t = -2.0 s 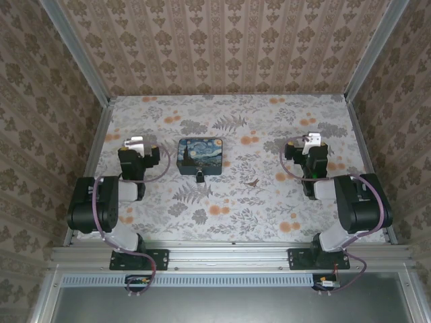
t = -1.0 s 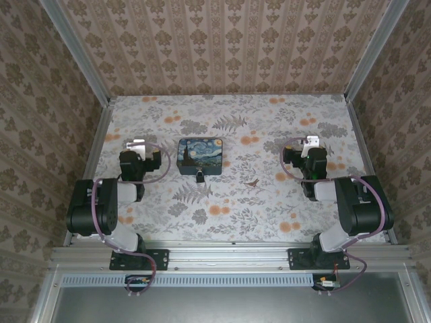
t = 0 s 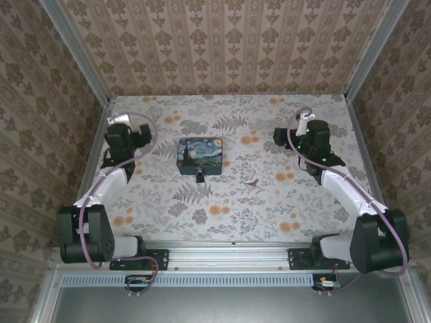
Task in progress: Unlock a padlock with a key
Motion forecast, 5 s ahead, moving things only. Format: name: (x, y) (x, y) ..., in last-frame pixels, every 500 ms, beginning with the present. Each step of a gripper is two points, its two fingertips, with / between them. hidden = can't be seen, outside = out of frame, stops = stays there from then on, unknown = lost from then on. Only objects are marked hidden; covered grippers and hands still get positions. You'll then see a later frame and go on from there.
small keys on a ring: (253, 183) hidden hidden hidden hidden hidden (246, 184) (242, 188) (238, 189) stops
robot's left gripper: (117, 129)/(141, 122) (172, 159)/(197, 158) (187, 176)/(211, 176) (187, 177)/(211, 176) (187, 177)/(211, 176) (195, 183)/(216, 182) (212, 182)/(226, 180) (222, 181)/(233, 179) (228, 181)/(237, 180) (231, 182)/(237, 181) (237, 183)/(237, 183)
robot's right gripper: (278, 129)/(295, 129) (261, 178)/(271, 178) (252, 184)/(260, 185) (252, 184)/(256, 184) (252, 182)/(254, 182) (250, 183)/(250, 183) (247, 185)/(247, 185) (244, 187)/(244, 187) (240, 188)/(240, 188) stops

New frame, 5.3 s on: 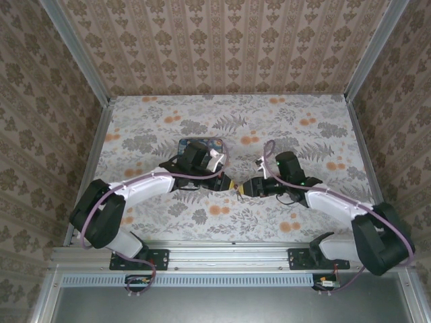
small keys on a ring: (238, 190) (240, 184) (243, 178) (239, 178) (238, 170) (238, 170) (238, 169) (239, 170) (235, 179) (240, 172) (244, 167)
robot's left gripper: (235, 183)/(235, 183) (243, 170)/(243, 170) (242, 174)/(242, 174) (240, 177)/(240, 177) (243, 170)/(243, 170) (243, 170)/(243, 170) (242, 169)/(242, 169) (239, 167)/(241, 173) (226, 164)/(235, 173) (233, 167)/(239, 165) (239, 167)/(243, 164)
robot's right gripper: (240, 188)/(244, 188) (249, 179)/(252, 178) (247, 173)/(250, 172) (250, 163)/(254, 168) (245, 165)/(247, 169) (244, 167)/(246, 170) (241, 168)/(243, 170) (243, 168)/(243, 168) (250, 164)/(250, 164) stops

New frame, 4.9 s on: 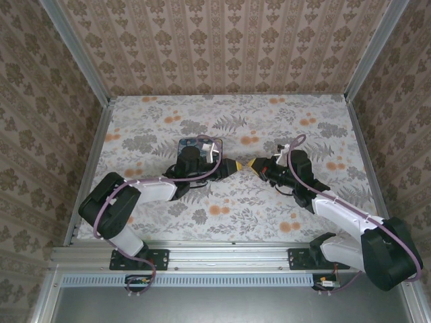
small keys on a ring: (244, 166) (246, 171) (245, 172) (243, 172) (241, 175) (239, 181) (237, 185) (237, 184) stops
robot's left gripper: (239, 167)/(243, 164) (243, 170)/(246, 168) (245, 169)/(247, 168) (245, 169)/(245, 169) (238, 179)/(238, 179) (237, 184)/(237, 184) (237, 184)/(237, 184) (237, 183)/(237, 183) stops
robot's right gripper: (249, 162)/(249, 162) (249, 163)/(249, 163) (248, 163)/(248, 163) (247, 163)/(247, 163) (252, 164)/(256, 166) (241, 175)/(243, 174) (239, 180)/(240, 178) (239, 182)/(240, 181) (239, 183)/(239, 182) (239, 184)/(240, 183) (243, 177)/(245, 173)

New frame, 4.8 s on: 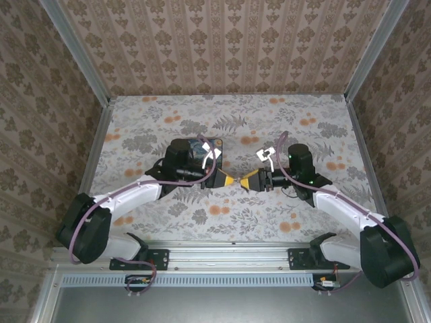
robot's left gripper: (234, 179)/(234, 179) (235, 181)/(235, 181) (234, 180)/(234, 180) (233, 180)/(233, 180) (220, 164)/(225, 165) (194, 175)/(206, 173) (191, 178)/(203, 175) (193, 177)/(206, 174) (197, 176)/(211, 174) (195, 178)/(207, 176) (195, 178)/(206, 176)

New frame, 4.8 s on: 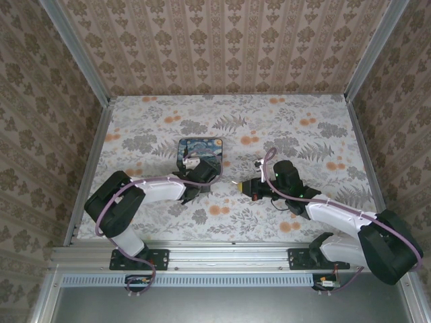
Starry Night tin box: (200, 156) (200, 156) (200, 156) (201, 151) (201, 151) (199, 157) (198, 163) stops
small keys on a ring: (236, 183) (236, 184) (235, 185) (235, 185) (233, 184) (225, 179) (217, 175) (213, 173) stops
robot's left gripper: (194, 180)/(205, 178) (198, 175)/(207, 174) (199, 176)/(206, 175) (204, 172)/(210, 171) (213, 167)/(218, 162) (212, 169)/(215, 164) (208, 168)/(211, 162) (207, 169)/(210, 163) stops
robot's right gripper: (238, 184)/(238, 184) (238, 185)/(238, 185) (238, 186)/(238, 186) (240, 188)/(240, 188) (233, 183)/(233, 183) (224, 177)/(224, 177) (219, 175)/(219, 175) (216, 173)/(216, 173) stops

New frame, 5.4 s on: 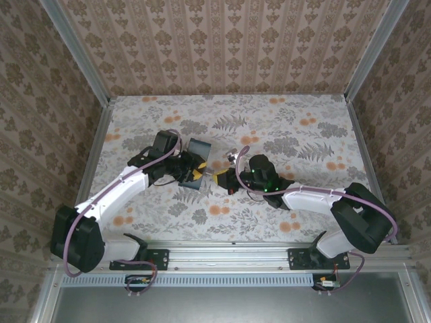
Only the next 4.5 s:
Starry Night tin box: (195, 164) (195, 164) (194, 164) (193, 164) (192, 164) (191, 164) (189, 164) (187, 165) stops
small keys on a ring: (211, 174) (210, 174) (209, 173) (208, 173) (207, 172) (206, 172) (204, 171) (202, 170) (200, 171) (199, 172)
robot's right gripper: (213, 175)/(213, 175) (213, 175)/(213, 175) (212, 174)/(212, 174) (211, 173)/(211, 173) (211, 172)/(211, 172) (207, 172)/(207, 172) (202, 168)/(202, 168) (198, 168)/(203, 165) (202, 170)/(204, 169) (200, 172)/(200, 172)

